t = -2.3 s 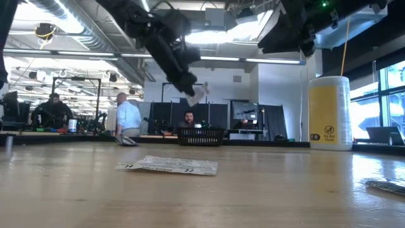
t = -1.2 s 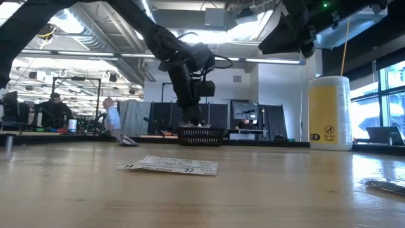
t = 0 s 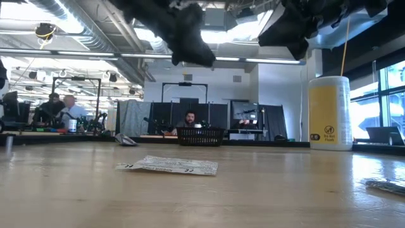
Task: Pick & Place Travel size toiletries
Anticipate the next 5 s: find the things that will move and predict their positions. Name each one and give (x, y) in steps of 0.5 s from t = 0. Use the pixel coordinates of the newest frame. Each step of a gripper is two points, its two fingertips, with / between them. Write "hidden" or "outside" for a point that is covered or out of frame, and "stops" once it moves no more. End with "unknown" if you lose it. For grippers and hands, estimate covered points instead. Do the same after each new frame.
robot's left gripper: (212, 65)/(214, 60) (196, 23)/(195, 14) (187, 0)/outside stops
robot's right gripper: (259, 41)/(259, 44) (257, 32)/(257, 34) (257, 31)/(257, 35) (257, 32)/(257, 34) (257, 30)/(257, 37) (257, 27)/(257, 39) (257, 33)/(257, 34) (257, 27)/(257, 40) outside/(278, 6) outside outside/(272, 7)

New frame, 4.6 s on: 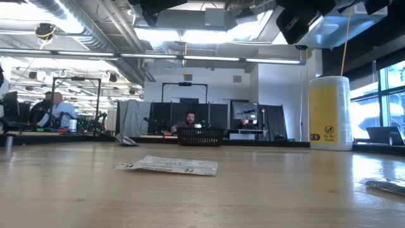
robot's right gripper: outside/(276, 2) outside/(271, 8) outside/(270, 10) (272, 3)/(269, 8) outside/(266, 13) outside/(266, 13) stops

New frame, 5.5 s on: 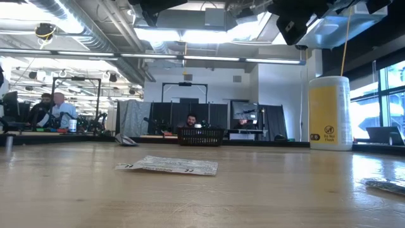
robot's right gripper: (272, 2)/(268, 9) (272, 3)/(268, 9) (273, 1)/(268, 10) outside/(267, 11) outside/(267, 11) (272, 2)/(268, 10) (272, 3)/(268, 8) (273, 1)/(268, 10) outside/(264, 10) (274, 29)/(269, 39) (301, 33)/(300, 34)

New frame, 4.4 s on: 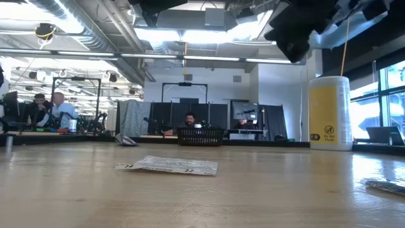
robot's right gripper: (271, 26)/(266, 37) (293, 36)/(291, 38) (331, 45)/(329, 46) outside/(381, 96) outside outside outside outside outside outside outside

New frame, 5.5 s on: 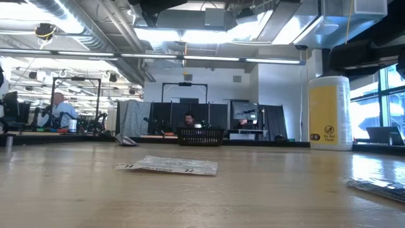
wrapped black comb: hidden hidden hidden hidden hidden hidden hidden hidden (382, 86) (309, 70) (268, 48)
robot's left gripper: outside outside (186, 13)/outside (186, 13)/(186, 3) (186, 13)/(186, 2) (186, 13)/(186, 2) (186, 13)/(186, 2) (185, 14)/(186, 2) (191, 29)/(192, 15) (219, 45)/(222, 30) (230, 33)/(233, 17)
robot's right gripper: outside outside outside outside outside outside outside outside (400, 96)/(400, 96) (323, 70)/(323, 70) (287, 53)/(287, 53)

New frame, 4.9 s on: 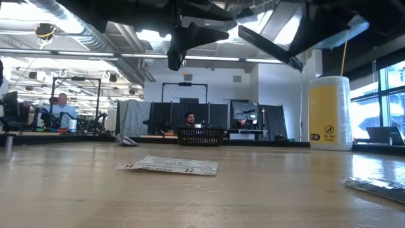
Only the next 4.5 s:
wrapped black comb: (270, 48) (258, 49) (252, 50) (244, 51) (238, 40) (217, 20) (48, 16) (11, 22) hidden hidden
robot's left gripper: (230, 34)/(233, 19) (229, 36)/(233, 22) (227, 44)/(231, 32) (228, 42)/(230, 34) (227, 44)/(228, 44) (193, 16)/(193, 16) outside outside outside outside
robot's right gripper: (291, 54)/(291, 54) (278, 55)/(278, 55) (271, 53)/(271, 53) (264, 54)/(264, 54) (264, 54)/(264, 53) (288, 38)/(286, 38) (284, 46)/(282, 46) stops

